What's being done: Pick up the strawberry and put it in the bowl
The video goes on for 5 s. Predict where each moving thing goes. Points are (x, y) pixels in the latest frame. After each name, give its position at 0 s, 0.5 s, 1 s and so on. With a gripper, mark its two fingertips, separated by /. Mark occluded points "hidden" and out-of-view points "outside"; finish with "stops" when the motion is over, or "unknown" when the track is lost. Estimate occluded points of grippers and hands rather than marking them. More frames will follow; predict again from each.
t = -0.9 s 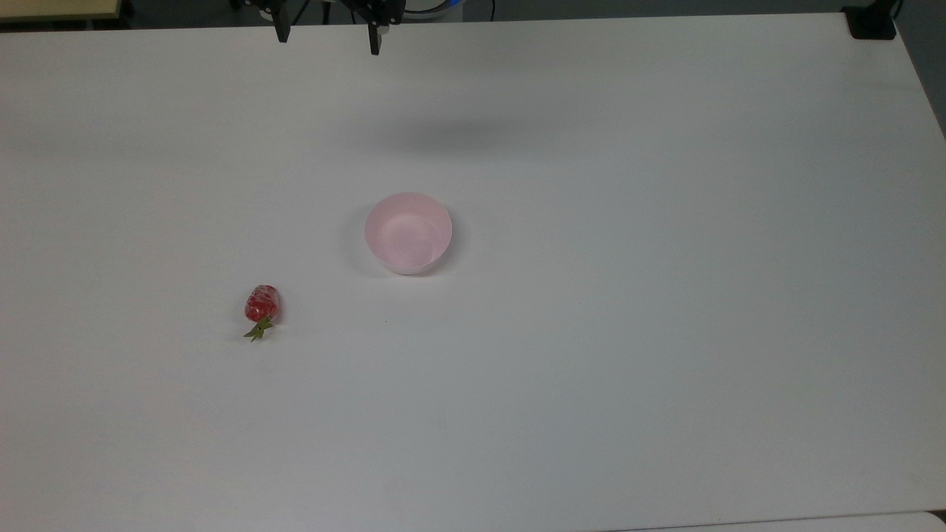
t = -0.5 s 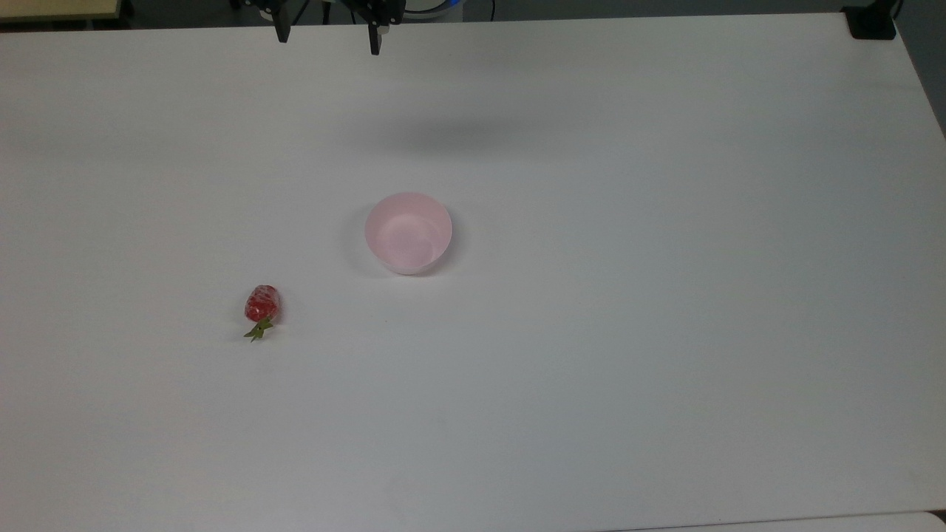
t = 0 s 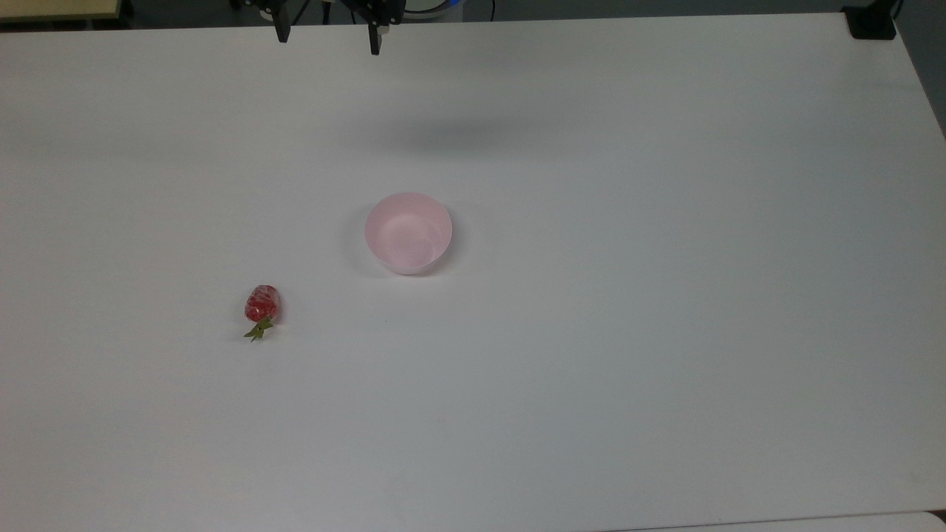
red strawberry: (262, 309) (262, 309) (262, 309) (262, 309) (262, 309) (266, 313) (281, 290) (352, 206) (387, 210) (400, 230) (408, 236)
black two-finger gripper: (282, 41)/(375, 53) (226, 84)/(316, 85) (191, 170)/(277, 169) (205, 248)/(284, 251) (224, 295)/(297, 300) (243, 313)/(290, 318) (264, 295)/(299, 298) (336, 209)/(370, 208) (371, 211)/(404, 211) (373, 219)/(421, 220) (351, 185)/(423, 188)

